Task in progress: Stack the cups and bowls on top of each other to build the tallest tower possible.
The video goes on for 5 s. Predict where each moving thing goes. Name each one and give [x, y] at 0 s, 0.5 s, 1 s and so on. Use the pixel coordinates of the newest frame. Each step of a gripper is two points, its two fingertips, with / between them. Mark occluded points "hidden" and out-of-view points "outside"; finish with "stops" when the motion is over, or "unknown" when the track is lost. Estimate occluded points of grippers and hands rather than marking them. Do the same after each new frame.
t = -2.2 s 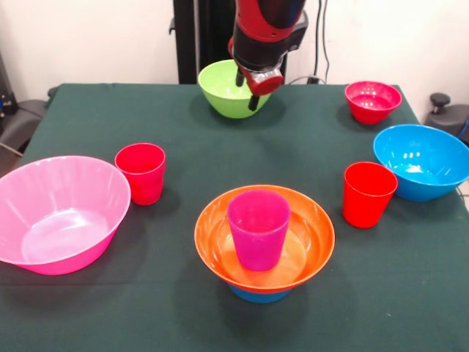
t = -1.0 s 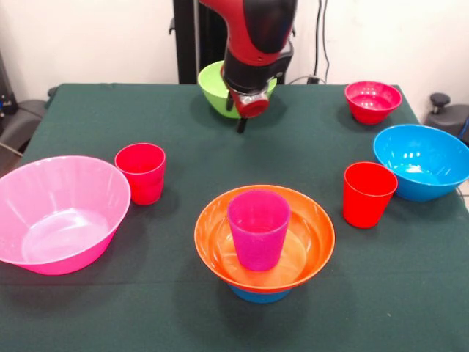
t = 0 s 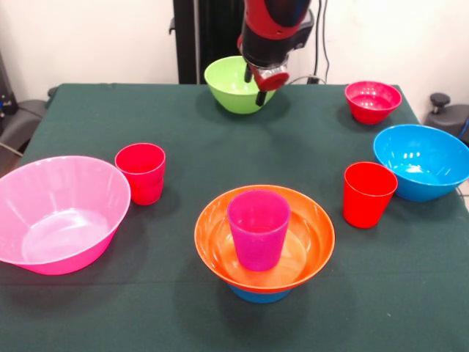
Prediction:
gripper: [257, 99]/[248, 82] [254, 100]/[246, 82] [246, 104]/[238, 87] [236, 116]/[229, 98] [231, 131]/[224, 114] [253, 113]/[245, 96] [258, 102]/[250, 85] [253, 100]/[246, 83] [247, 106]/[240, 89] [231, 124]/[225, 107] [238, 120]/[232, 103]

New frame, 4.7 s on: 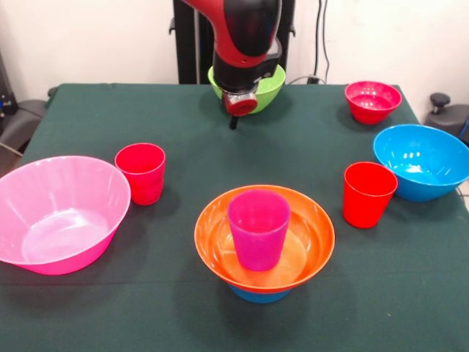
green bowl: [247, 85] [252, 81] [255, 77] [253, 82] [259, 84] [259, 84] [259, 84] [259, 84] [259, 84] [258, 84] [255, 85]
gripper: [230, 125]/[224, 108] [240, 118]/[234, 101] [263, 88]/[256, 70] [257, 82]/[250, 64] [252, 84]/[246, 65] [253, 97]/[248, 79] [255, 102]/[253, 83] [259, 98]/[257, 80] [258, 105]/[257, 87] [250, 118]/[249, 102] [255, 120]/[254, 103]

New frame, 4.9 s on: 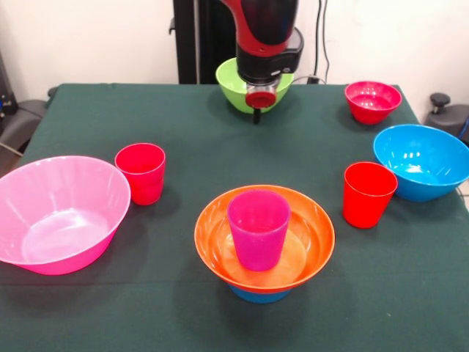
green bowl: [255, 85] [255, 85] [256, 87] [255, 87] [255, 86] [251, 86] [246, 89] [239, 95] [230, 105] [223, 116] [209, 121]
gripper: [254, 120]/[253, 103] [256, 118]/[255, 102] [255, 107]/[255, 107] [255, 107]/[255, 107] [249, 108]/[249, 108] [248, 110]/[248, 110] [246, 112]/[246, 112] [242, 117]/[242, 117] [234, 127]/[234, 127] [232, 137]/[232, 137] [214, 143]/[214, 143]

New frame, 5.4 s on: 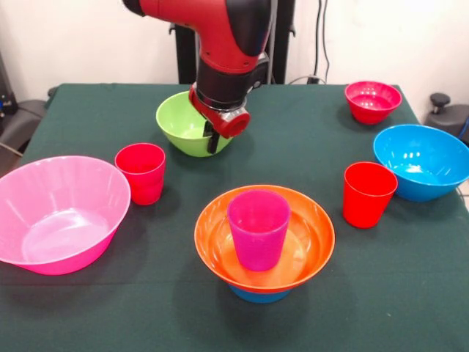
green bowl: [198, 123] [196, 123] [195, 122] [192, 122] [189, 123] [180, 124] [175, 109] [175, 92] [179, 88] [182, 90] [198, 103]
gripper: [209, 149]/[209, 149] [209, 149]/[209, 149] [211, 148]/[211, 148] [212, 147]/[212, 147] [215, 145]/[215, 145] [214, 141]/[214, 141] [210, 126]/[210, 126] [208, 110]/[208, 110] [212, 107]/[212, 107] [219, 113]/[219, 113] [228, 119]/[228, 119]

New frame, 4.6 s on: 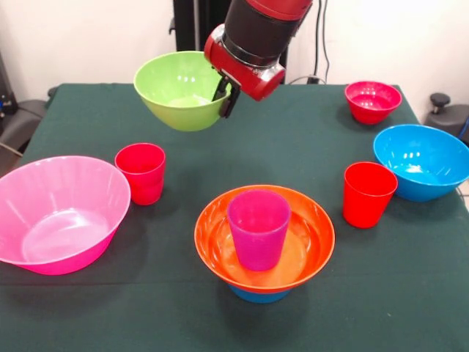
green bowl: [183, 90] [204, 109] [221, 126] [226, 116] [225, 92] [229, 88] [235, 106] [241, 118] [254, 101] [264, 91] [262, 105]
gripper: [219, 113]/[219, 113] [238, 128]/[238, 128] [260, 151]/[260, 151] [263, 149]/[263, 149] [261, 123]/[261, 123] [270, 117]/[270, 117] [276, 134]/[276, 134] [283, 152]/[283, 152] [296, 138]/[296, 138] [313, 127]/[313, 127] [315, 140]/[315, 140]

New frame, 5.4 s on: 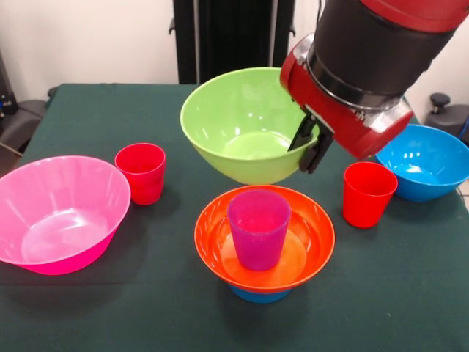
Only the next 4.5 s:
green bowl: [251, 125] [253, 137] [249, 143] [242, 143] [254, 151] [261, 177] [259, 196] [258, 188] [250, 164] [251, 167]
gripper: [300, 162]/[300, 162] [299, 178]/[299, 178] [297, 184]/[297, 184] [287, 184]/[287, 184] [301, 194]/[301, 194] [309, 220]/[309, 220] [305, 246]/[305, 246] [300, 237]/[300, 237] [289, 207]/[289, 207] [293, 204]/[293, 204]

